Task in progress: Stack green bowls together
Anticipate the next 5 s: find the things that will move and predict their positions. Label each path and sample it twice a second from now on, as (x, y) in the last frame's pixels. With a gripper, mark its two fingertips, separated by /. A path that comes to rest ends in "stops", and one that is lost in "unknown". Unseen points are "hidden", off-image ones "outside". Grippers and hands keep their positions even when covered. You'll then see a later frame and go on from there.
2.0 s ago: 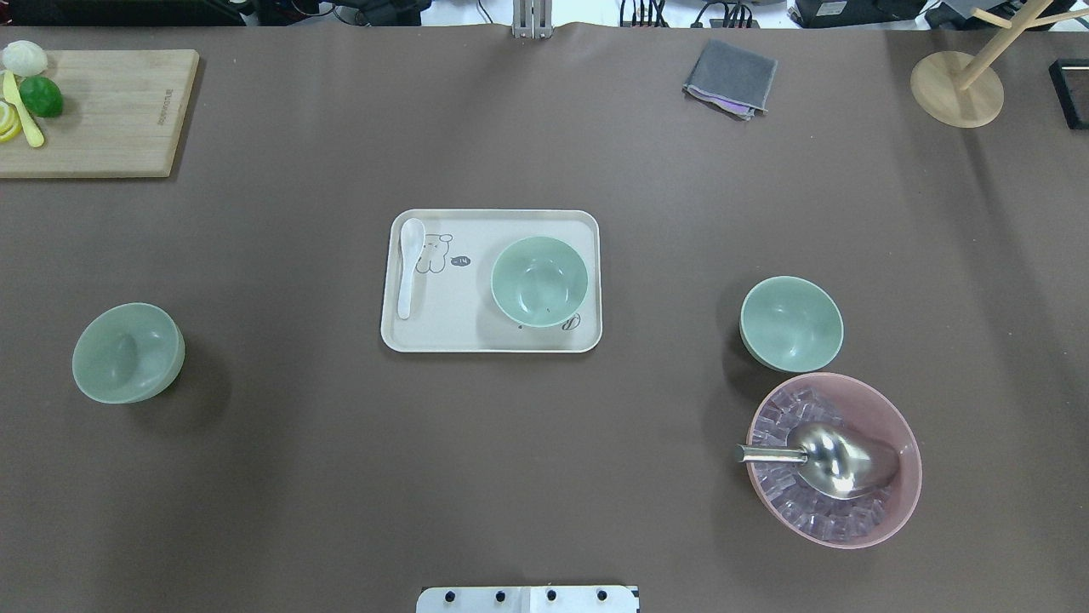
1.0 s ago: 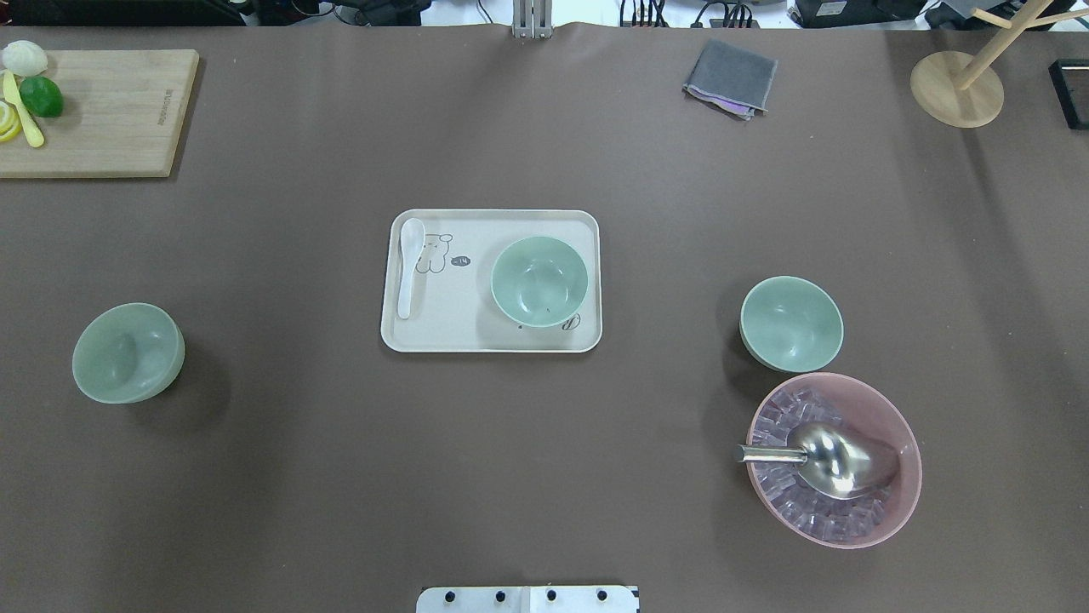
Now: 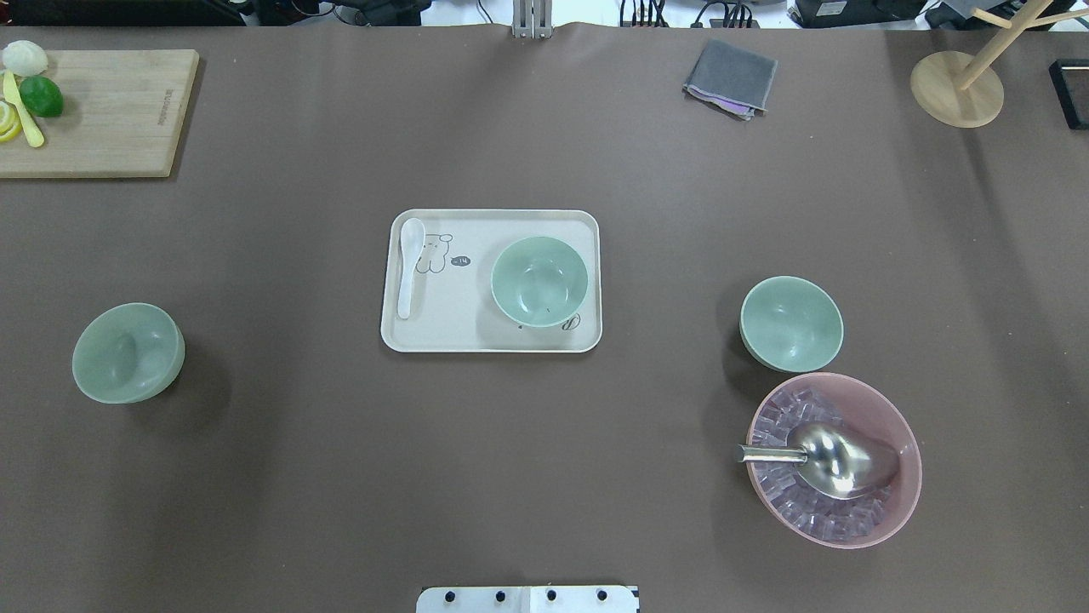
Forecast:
green bowl: (128, 352) (128, 352) (128, 352) (128, 352) (128, 352) (128, 352) (128, 352) (131, 350) (133, 333) (135, 315) (167, 274)
robot's left gripper: outside outside outside outside/(18, 248) (40, 302)/(104, 298) (62, 337)/(123, 336) (84, 362)/(109, 363) (77, 367)/(98, 367) (76, 366)/(93, 366) (77, 353)/(80, 353) (118, 274)/(121, 274)
robot's right gripper: outside outside outside outside outside outside outside outside outside outside (1063, 210)/outside

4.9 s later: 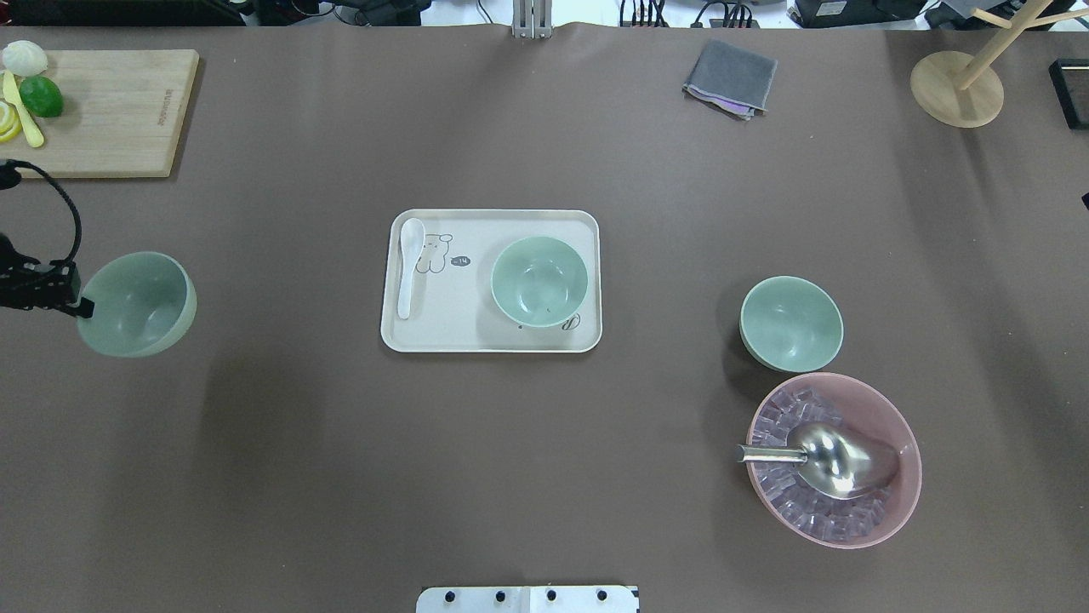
green bowl: (136, 303) (240, 212) (305, 190) (318, 187) (319, 187) (320, 187) (320, 187) (320, 187) (364, 191) (439, 201) (498, 250)
green bowl: (791, 324) (791, 324) (791, 324) (791, 324) (791, 324) (791, 324) (791, 324) (790, 315) (784, 257) (780, 207) (774, 184)
robot's left gripper: (89, 306)/(92, 306) (190, 217)/(193, 216) (257, 201)/(260, 200) (265, 199)/(268, 198) (266, 199)/(269, 198) (266, 199)/(269, 198) (265, 199)/(268, 198) (265, 198)/(268, 197) (309, 201)/(312, 200) (403, 216)/(406, 215) (450, 263)/(453, 262)
robot's right gripper: (1086, 207)/outside (980, 216)/(1042, 207) (861, 240)/(921, 232) (808, 271)/(862, 261) (795, 302)/(844, 291) (815, 316)/(851, 308) (827, 318)/(842, 315) (832, 311)/(834, 311) (830, 252)/(832, 251) (828, 193)/(831, 193) (825, 182)/(828, 182)

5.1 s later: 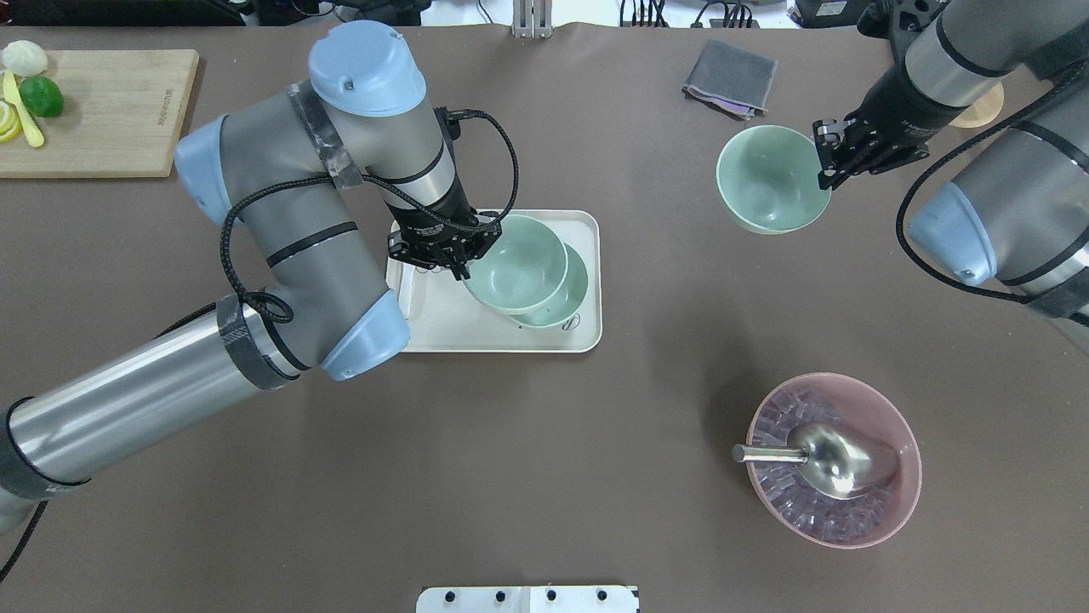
green bowl: (514, 266) (537, 268) stops
robot's left gripper: (461, 271)/(464, 271) (485, 274)/(488, 273) (488, 278)/(491, 277) stops

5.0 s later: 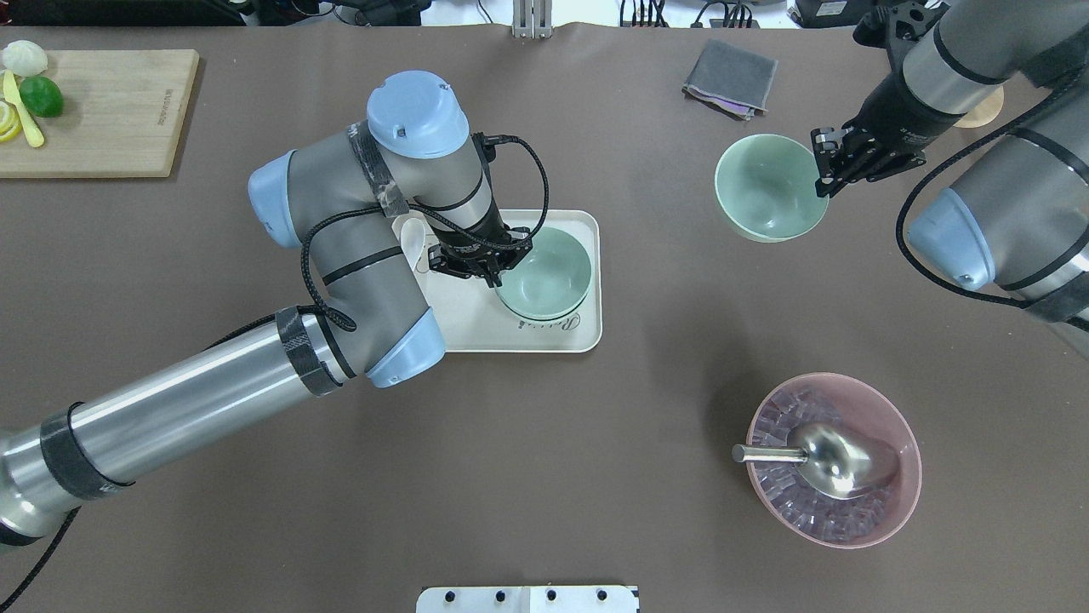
green bowl: (773, 187) (773, 187) (773, 189) (776, 191) (778, 192) (749, 181) (711, 179) (650, 203) (589, 226) (555, 243) (554, 250)
robot's left gripper: (493, 280)/(496, 279) (493, 281)/(496, 280) (495, 283)/(498, 282) (497, 282)/(500, 282) (487, 283)/(518, 277) (448, 252)/(513, 237) (326, 217)/(396, 209) (242, 196)/(314, 189) stops
robot's right gripper: (820, 192)/(823, 192) (820, 192)/(822, 192) (821, 192)/(824, 193) (824, 194)/(827, 195) (825, 195)/(828, 195) (815, 188)/(817, 188) (749, 183)/(752, 183) (637, 206)/(640, 206) (608, 236)/(611, 236) (606, 245)/(608, 245) (605, 252)/(608, 252)

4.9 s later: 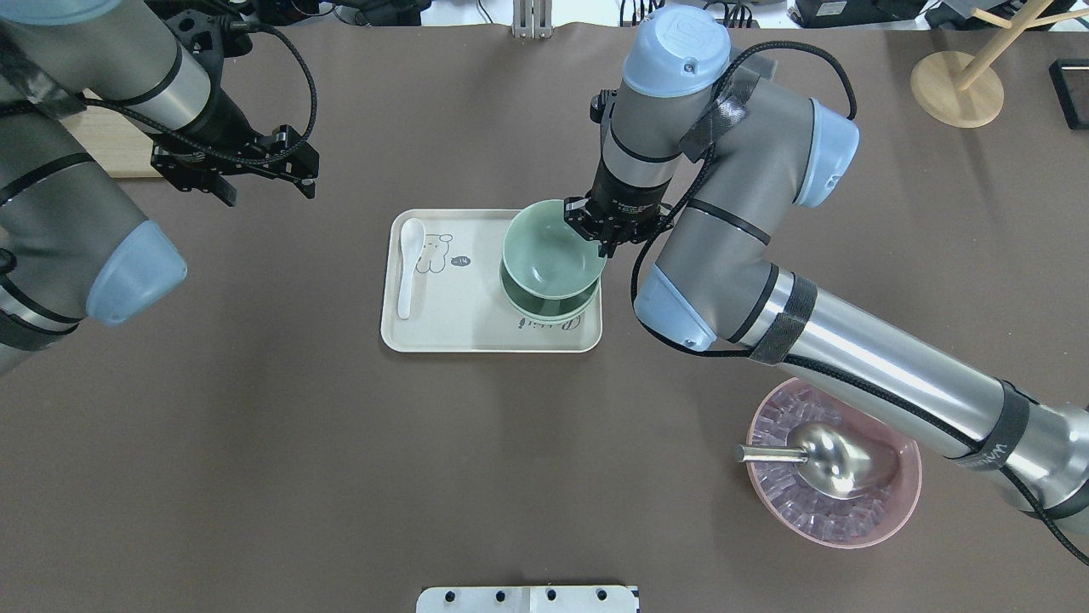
robot's left gripper: (237, 197)/(309, 191) (237, 198)/(309, 191) (238, 198)/(310, 191) (239, 198)/(311, 191) (240, 198)/(312, 192) (240, 199)/(312, 192) (240, 199)/(312, 192) (240, 200)/(312, 193) (220, 187)/(293, 180) (75, 151)/(153, 151) outside
robot's right gripper: (606, 250)/(609, 250) (604, 258)/(607, 258) (602, 261)/(605, 262) (600, 265)/(603, 265) (601, 268)/(604, 268) (600, 267)/(603, 267) (598, 264)/(601, 265) (580, 253)/(615, 255) (640, 180)/(711, 192) (887, 142)/(963, 137) outside

